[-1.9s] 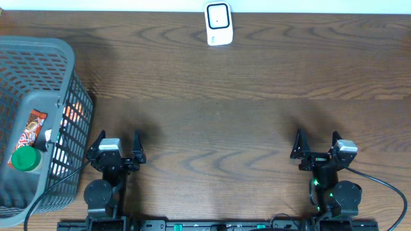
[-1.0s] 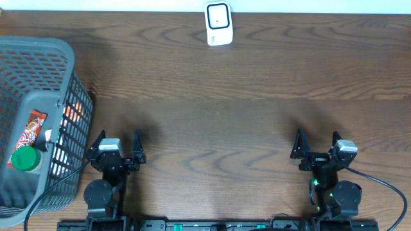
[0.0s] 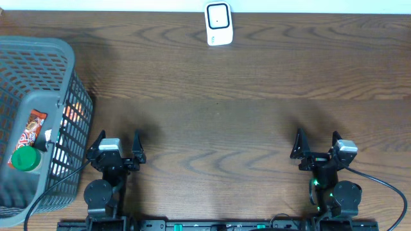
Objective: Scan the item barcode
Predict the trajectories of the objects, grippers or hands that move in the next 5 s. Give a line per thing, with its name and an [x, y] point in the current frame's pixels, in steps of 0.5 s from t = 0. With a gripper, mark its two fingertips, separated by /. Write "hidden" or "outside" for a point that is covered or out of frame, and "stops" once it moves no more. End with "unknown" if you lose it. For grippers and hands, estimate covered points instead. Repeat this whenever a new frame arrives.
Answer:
small jar with green lid: [28, 160] hidden hidden hidden [28, 160] [28, 160] [28, 160] [28, 160] [28, 160] [28, 161] [22, 150]
robot's left gripper: [106, 132]/[137, 131] [132, 132]/[160, 141] [124, 90]/[155, 101] [112, 76]/[146, 78] outside/[11, 90] outside [17, 167]/[33, 134] [20, 178]/[32, 146] [25, 179]/[35, 147] [26, 186]/[35, 156] [30, 183]/[36, 161]

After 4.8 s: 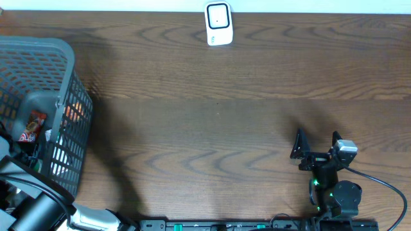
small jar with green lid: [28, 162] [14, 130] [36, 107] [113, 98] [190, 89] hidden hidden [206, 105] stops
robot's left gripper: [28, 182]/[34, 160] [24, 169]/[29, 146] outside [126, 47]/[139, 28] [191, 81]/[211, 71] [192, 89]/[212, 84] [191, 107]/[214, 101] [181, 50]/[220, 52] outside/[30, 91] [32, 151]/[60, 126] [53, 158]/[78, 136]

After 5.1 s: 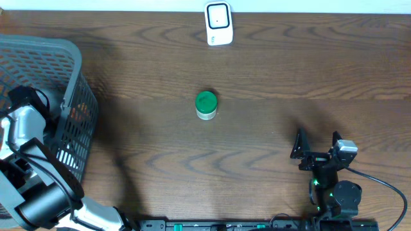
robot's left gripper: [54, 155]/[78, 135] [59, 154]/[75, 141] outside/[8, 76] [37, 144]/[65, 122] [53, 152]/[78, 132] [64, 147]/[77, 136] [33, 131]/[48, 118] outside/[14, 83] [18, 136]/[47, 111] [48, 156]/[73, 133] [66, 152]/[78, 140]

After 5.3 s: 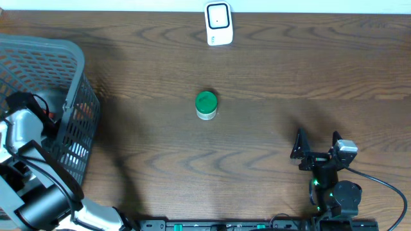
small jar with green lid: [206, 105] [206, 105] [206, 105] [206, 105] hidden [202, 100] hidden [201, 99] stops
white and green box: [66, 145] [43, 117] [44, 78] [150, 61] [249, 109] [229, 124] stops
robot's left gripper: [68, 152]/[77, 143] [41, 129]/[51, 120] [32, 77]/[40, 66] [173, 68]/[184, 65] [244, 112]/[255, 116] [215, 108]/[234, 129] [209, 74]/[237, 99] outside/[28, 65] [23, 143]/[26, 109] [31, 139]/[31, 110] [32, 142]/[32, 115]

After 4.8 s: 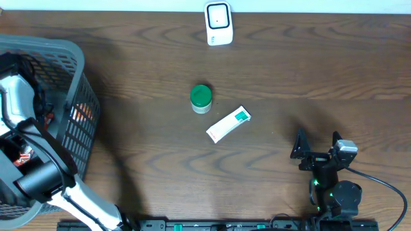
red candy bar: [33, 139] [32, 139] [30, 141] [14, 123] [61, 81] [123, 92] [184, 117] [196, 127] [196, 133] stops
robot's left gripper: [32, 139]/[33, 111] [30, 150]/[30, 124] [35, 142]/[35, 141] [24, 133]/[24, 132] [47, 70]/[47, 68] [185, 96]/[186, 95] [200, 129]/[201, 129] [171, 129]/[198, 133] [51, 91]/[86, 65] [9, 117]/[20, 81] [55, 126]/[57, 97]

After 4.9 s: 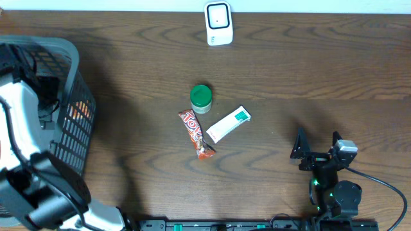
small orange packet: [78, 110] [78, 110] [78, 111] [40, 104] [87, 100] [207, 102] [229, 108] [251, 114] [263, 118] stops
robot's left gripper: [49, 124]/[52, 94] [71, 127]/[70, 101] [74, 118]/[74, 109] [30, 121]/[29, 111] [90, 90]/[95, 80] [193, 94]/[199, 85] [242, 106]/[246, 97] [254, 116]/[257, 104] [259, 125]/[269, 101] [244, 74]/[274, 64] [131, 15]/[180, 18]

